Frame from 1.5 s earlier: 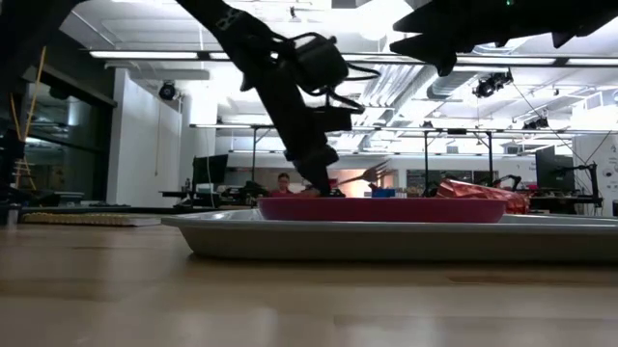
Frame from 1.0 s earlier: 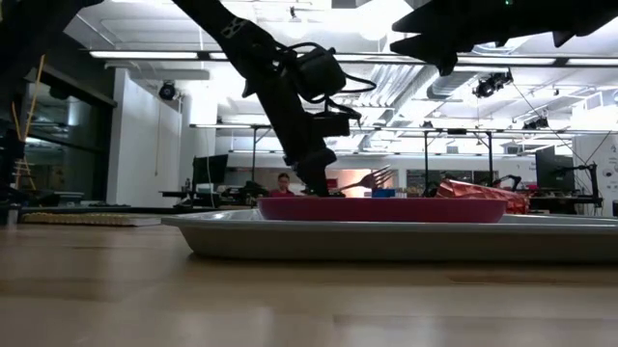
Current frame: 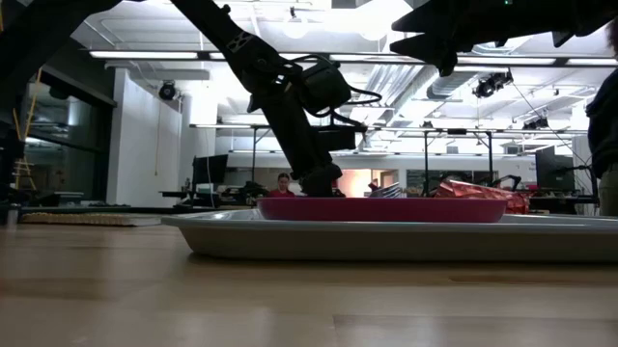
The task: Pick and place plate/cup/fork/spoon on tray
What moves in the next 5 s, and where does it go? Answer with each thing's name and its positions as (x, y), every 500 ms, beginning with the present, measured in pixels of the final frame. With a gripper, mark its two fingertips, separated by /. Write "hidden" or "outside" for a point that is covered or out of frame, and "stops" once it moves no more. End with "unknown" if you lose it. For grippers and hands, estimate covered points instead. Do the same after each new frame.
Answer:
robot's left gripper: (332, 210)/(332, 210) (331, 210)/(331, 210) (334, 209)/(334, 209) (334, 208)/(334, 209) (334, 208)/(334, 209) (333, 209)/(334, 209) (333, 209)/(334, 209) (329, 206)/(333, 212) (303, 153)/(309, 157) (283, 84)/(290, 78) (243, 109)/(249, 99)
robot's right gripper: (392, 27)/(391, 47) (392, 26)/(391, 47) (392, 26)/(391, 47) (392, 26)/(391, 47) (392, 26)/(391, 47) (392, 26)/(391, 47) (392, 26)/(391, 47) (392, 27)/(391, 47) (392, 29)/(391, 49) (393, 37)/(392, 57) (393, 59)/(401, 73)

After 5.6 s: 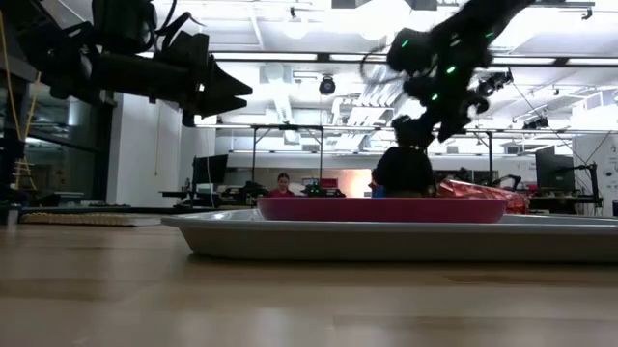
translucent red cup: (480, 199) (480, 199) (480, 199) (472, 186) (464, 174) (457, 147) (493, 28) (571, 66) (557, 97) (548, 117) (547, 121)
pink plate: (381, 210) (381, 210) (381, 210) (381, 210) (381, 210) (381, 210) (381, 210) (381, 210) (373, 210) (365, 210) (359, 210)
robot's right gripper: (421, 149)/(439, 143) (431, 189)/(448, 179) (443, 190)/(458, 178) (457, 190)/(469, 180) (471, 175)/(472, 174) (466, 128)/(466, 128) (500, 30)/(500, 30) (554, 59)/(554, 60) (552, 101)/(552, 101) (517, 106)/(517, 106) (543, 112)/(543, 112)

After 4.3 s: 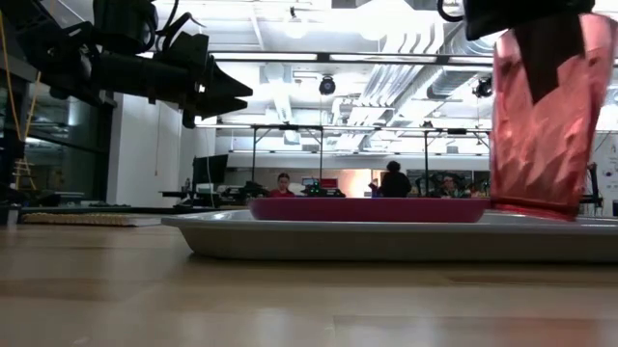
translucent red cup: (548, 116) (548, 119) (547, 123) (547, 125) (550, 126) stops
pink plate: (368, 210) (361, 210) (355, 210) stops
robot's left gripper: (248, 103)/(253, 93) (248, 104)/(253, 93) (247, 106)/(253, 96) (247, 106)/(252, 96) (247, 106)/(252, 96) (247, 106)/(252, 96) (247, 107)/(252, 96) (247, 110)/(252, 100) (247, 108)/(252, 97) (252, 92)/(254, 80) (235, 77)/(237, 65)
robot's right gripper: (529, 109)/(529, 109) (541, 102)/(541, 102) (547, 127)/(547, 127) (529, 122)/(529, 122) (530, 120)/(529, 123) (528, 109)/(524, 127) (499, 25)/(490, 52) (502, 28)/(499, 41) (437, 29)/(436, 46) (413, 75)/(415, 85) (416, 78)/(415, 90)

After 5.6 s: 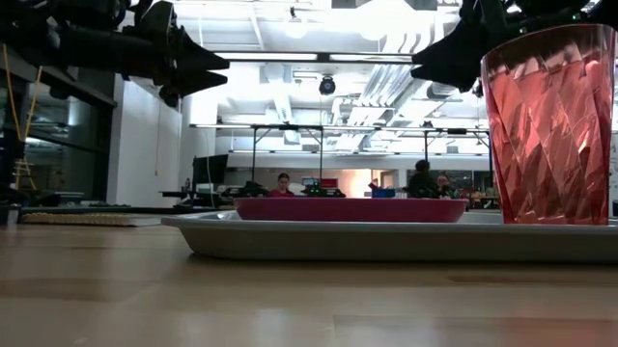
robot's left gripper: (228, 79)/(230, 66) (219, 87)/(219, 72) (198, 41)/(196, 33) (169, 47)/(169, 47) (158, 62)/(158, 62) (158, 83)/(158, 83) stops
robot's right gripper: (413, 60)/(412, 74) (413, 61)/(412, 74) (413, 61)/(412, 74) (413, 61)/(412, 75) (413, 61)/(412, 75) (413, 62)/(412, 76) (418, 58)/(417, 71) (452, 65)/(451, 67) (486, 67)/(486, 67) (487, 73)/(487, 73) (483, 87)/(483, 87)

